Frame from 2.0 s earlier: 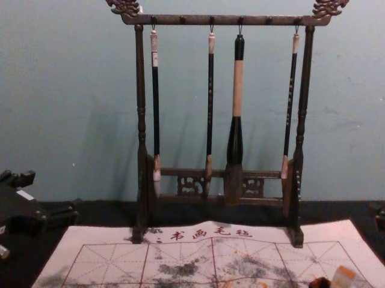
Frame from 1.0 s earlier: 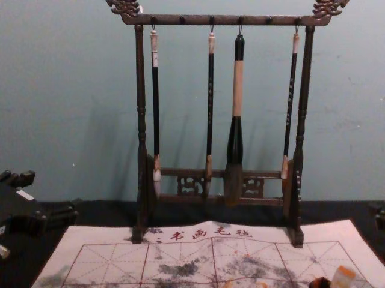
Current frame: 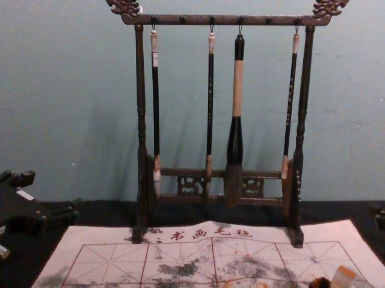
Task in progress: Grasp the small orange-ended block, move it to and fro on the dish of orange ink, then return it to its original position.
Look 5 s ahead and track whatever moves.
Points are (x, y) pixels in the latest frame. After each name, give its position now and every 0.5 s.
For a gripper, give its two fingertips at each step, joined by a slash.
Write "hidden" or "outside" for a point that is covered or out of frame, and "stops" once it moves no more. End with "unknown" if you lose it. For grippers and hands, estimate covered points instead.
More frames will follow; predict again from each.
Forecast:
right gripper: (380, 223)/(373, 209) (381, 225)/(375, 210) (373, 239)/(370, 226) (349, 274)/(355, 264) (342, 287)/(350, 276) (345, 287)/(353, 270) (348, 287)/(356, 263) (345, 287)/(353, 265) (343, 286)/(352, 270) (342, 284)/(351, 275) (342, 282)/(352, 273)

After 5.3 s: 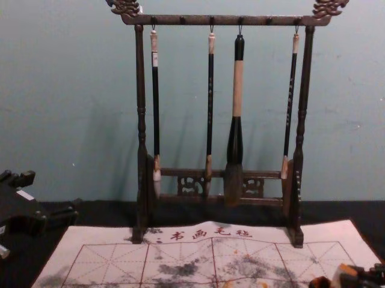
small orange-ended block: (341, 280) (337, 256) (326, 237) (289, 252) (262, 278) (245, 287) hidden hidden hidden (249, 283) (264, 287)
right gripper: (343, 281)/(353, 271) (343, 251)/(353, 243) (334, 228)/(346, 219) (295, 247)/(305, 235) (262, 280)/(270, 268) (241, 287)/(249, 287) (232, 287)/(240, 287) (235, 287)/(244, 283) (239, 287)/(248, 278) (246, 287)/(255, 276) (261, 287)/(268, 286)

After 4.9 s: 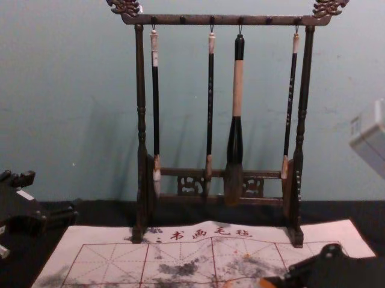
small orange-ended block: (266, 285) hidden hidden (247, 286) hidden hidden hidden hidden hidden hidden hidden
right gripper: (262, 287)/(269, 281) (256, 287)/(263, 287) (248, 287)/(256, 286) (246, 287)/(254, 285) (264, 287)/(271, 287) (257, 287)/(265, 287) (244, 287)/(251, 287) (242, 287)/(249, 286) (252, 287)/(259, 286) (246, 287)/(253, 287) (235, 287)/(243, 287)

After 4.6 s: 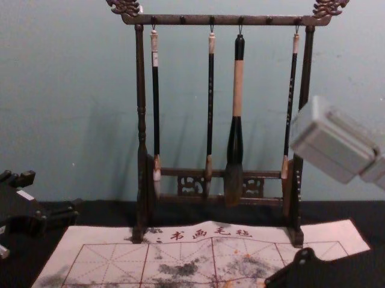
small orange-ended block: hidden hidden hidden (316, 248) (333, 249) (344, 257) (342, 266) (339, 274) (337, 281) stops
right gripper: (241, 287)/(249, 287) (233, 287)/(241, 286) (269, 269)/(278, 262) (304, 250)/(315, 237) (336, 243)/(349, 230) (347, 249)/(360, 237) (344, 261)/(356, 247) (340, 273)/(351, 260) (336, 283)/(346, 270) (335, 284)/(344, 272) (343, 287)/(343, 267)

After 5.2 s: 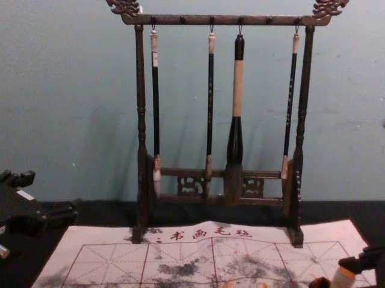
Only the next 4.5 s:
right gripper: (347, 287)/(342, 265) (355, 287)/(347, 257) (329, 204)/(367, 173) outside outside outside outside outside outside outside

